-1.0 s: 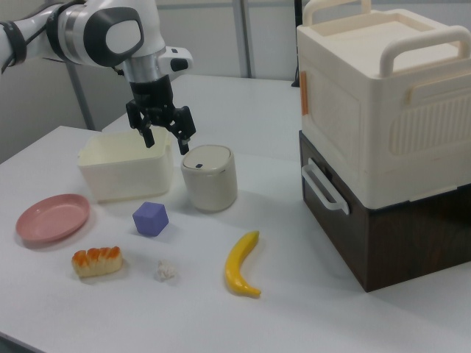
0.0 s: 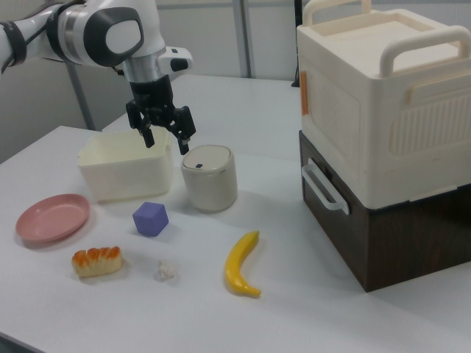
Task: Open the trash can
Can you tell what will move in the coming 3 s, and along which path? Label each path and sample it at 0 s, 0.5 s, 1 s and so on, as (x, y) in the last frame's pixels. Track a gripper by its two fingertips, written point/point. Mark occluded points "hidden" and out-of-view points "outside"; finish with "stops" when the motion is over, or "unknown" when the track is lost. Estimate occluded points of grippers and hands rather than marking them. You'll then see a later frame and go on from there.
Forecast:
small cream trash can: (210, 179) (210, 179) (210, 179) (210, 179) (210, 175) (210, 170) (210, 168)
black robot gripper: (150, 146)/(185, 154) (168, 146)/(189, 150) (184, 150)/(193, 151) (195, 164)/(200, 164) (185, 158)/(197, 160) (169, 147)/(190, 150) (160, 141)/(187, 146)

